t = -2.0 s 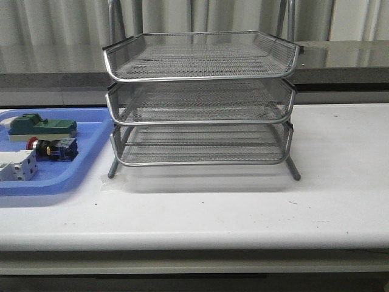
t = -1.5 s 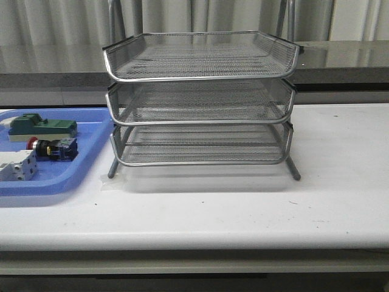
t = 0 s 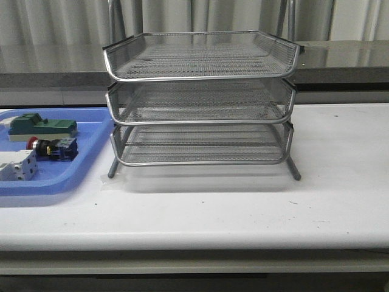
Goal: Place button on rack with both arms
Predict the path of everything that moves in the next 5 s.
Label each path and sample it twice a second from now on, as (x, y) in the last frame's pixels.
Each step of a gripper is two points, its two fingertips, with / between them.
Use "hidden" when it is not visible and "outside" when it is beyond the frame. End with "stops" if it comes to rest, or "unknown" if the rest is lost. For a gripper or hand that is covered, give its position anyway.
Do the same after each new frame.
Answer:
silver wire mesh tray: (201, 102) (201, 102) (201, 102) (201, 102) (200, 103) (199, 104) (198, 116) (200, 130) (201, 134) stops
robot's right gripper: outside outside (311, 69)/(330, 93) (275, 105)/(291, 126) (262, 106)/(274, 124) (266, 117)/(271, 124) (272, 151)/(277, 158) (293, 172)/(298, 181) (294, 152)/(319, 182) (384, 160)/outside outside

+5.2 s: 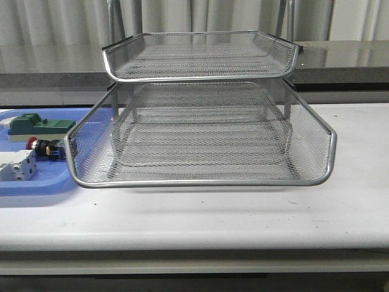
robot's left gripper: outside outside outside outside outside outside outside outside/(6, 63) outside/(24, 75) (38, 90)/(48, 110) (59, 130)/(64, 150)

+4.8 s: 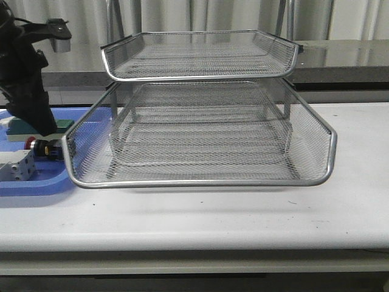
red-capped push button: (52, 149) (51, 149) (50, 149) (51, 148) (51, 142) (45, 109) (33, 48) (27, 5) (85, 25) (163, 91) (191, 120)
robot's left gripper: (55, 122)/(61, 141) (64, 137)/(70, 156) (71, 145)/(77, 165) (73, 146)/(78, 163) (73, 152)/(76, 161) (72, 115)/(76, 121) (58, 57)/(64, 62) (43, 0)/(49, 6) (116, 31)/(119, 38) (201, 102)/(207, 112) (219, 120)/(228, 136)

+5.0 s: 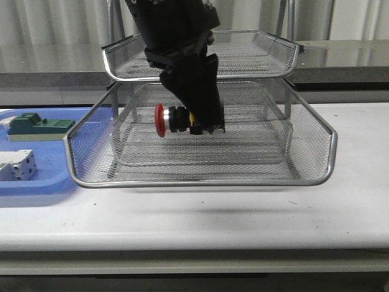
red-capped push button: (190, 119) (201, 136) stops
robot's left gripper: (219, 120)/(228, 135) (218, 106)/(232, 124) outside outside outside outside outside outside stops
robot's right gripper: outside outside outside outside outside outside outside outside outside outside (285, 217)/(285, 217)

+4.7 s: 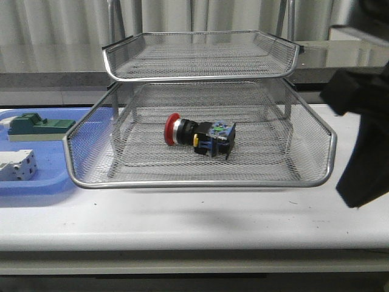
red-capped push button: (201, 136) (202, 131) (203, 126) (202, 110) (201, 98) stops
silver wire mesh tray: (201, 134) (201, 131) (202, 127) (201, 113) (201, 102) stops
robot's right gripper: (345, 203)/(345, 203) (256, 211)/(256, 211) (245, 218)/(245, 218) (240, 158)/(240, 158) (231, 128)/(231, 128) (262, 73)/(262, 73) outside outside outside outside outside

